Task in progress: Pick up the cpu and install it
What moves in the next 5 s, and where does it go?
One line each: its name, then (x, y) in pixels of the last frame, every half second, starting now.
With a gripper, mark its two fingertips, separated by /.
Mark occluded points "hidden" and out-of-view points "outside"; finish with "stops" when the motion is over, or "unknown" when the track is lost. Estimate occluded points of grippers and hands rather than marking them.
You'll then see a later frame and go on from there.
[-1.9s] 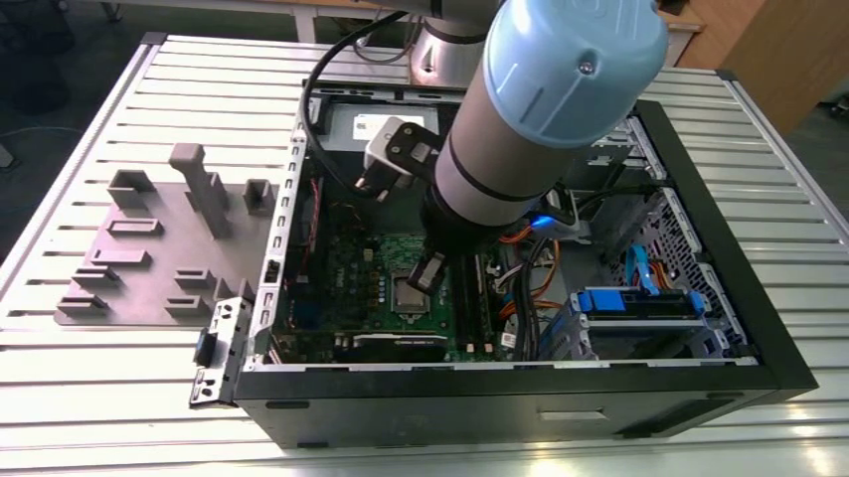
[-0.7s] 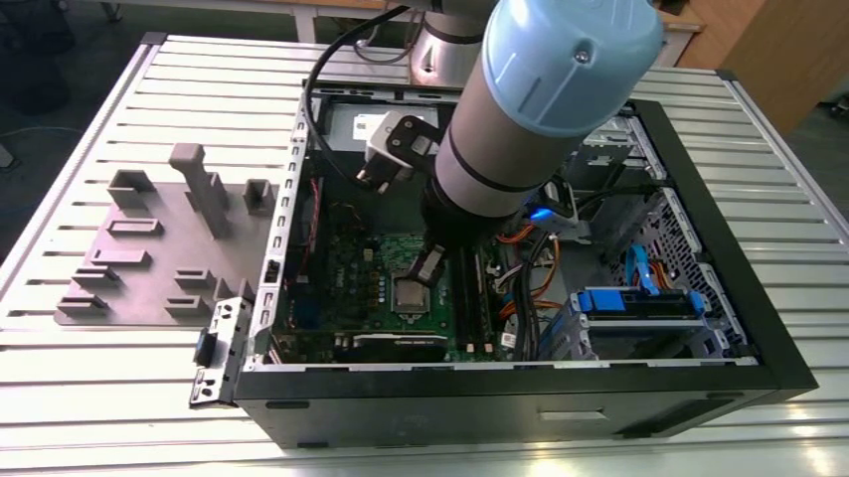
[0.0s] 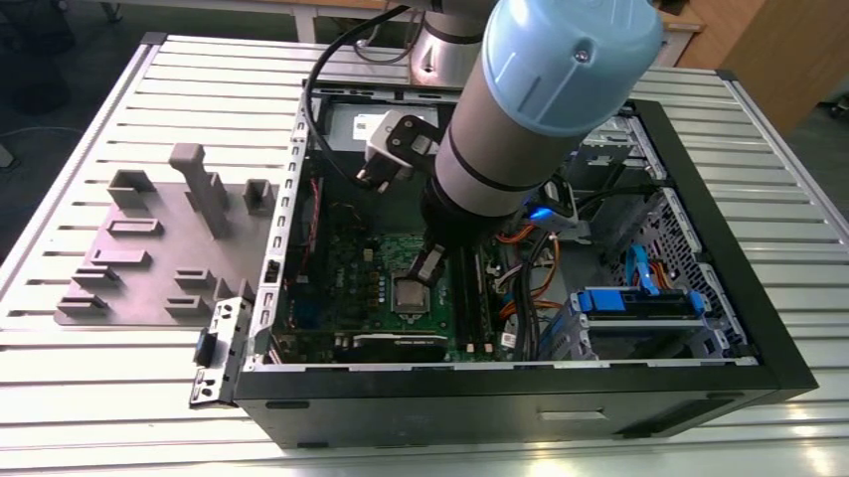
gripper: (435, 262)/(434, 262) (435, 261)/(435, 261) (439, 260)/(439, 260) (441, 254)/(441, 255) (443, 248)/(443, 248) (444, 244)/(444, 244) (447, 241)/(447, 241) (451, 236)/(451, 236) (453, 231)/(453, 231) stops

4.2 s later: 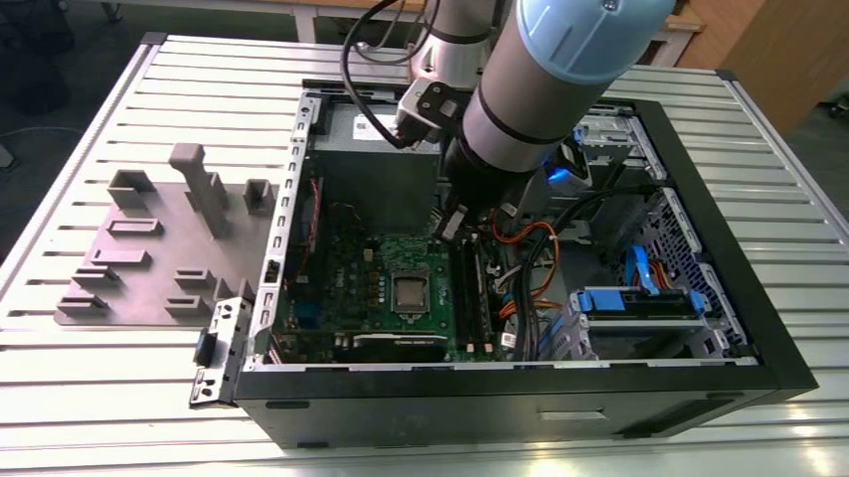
gripper: (453, 230)/(452, 230) (452, 229)/(452, 229) (452, 228)/(452, 228) (449, 229)/(449, 230) (448, 230)/(448, 231) (448, 233)/(448, 233) (448, 238)/(448, 238) (446, 242)/(446, 242) (446, 243)/(446, 244) stops

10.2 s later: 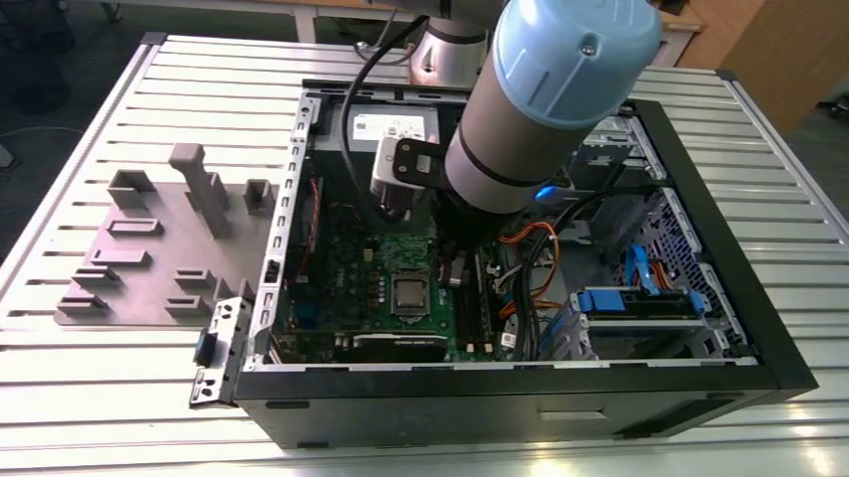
gripper: (442, 266)/(442, 266) (441, 266)/(441, 266) (441, 266)/(441, 267) (441, 266)/(441, 267) (443, 267)/(443, 267) (443, 267)/(443, 268) (441, 269)/(441, 270) (441, 272)/(441, 272) (441, 276)/(441, 276) (441, 279)/(442, 280) (442, 283)/(442, 283)

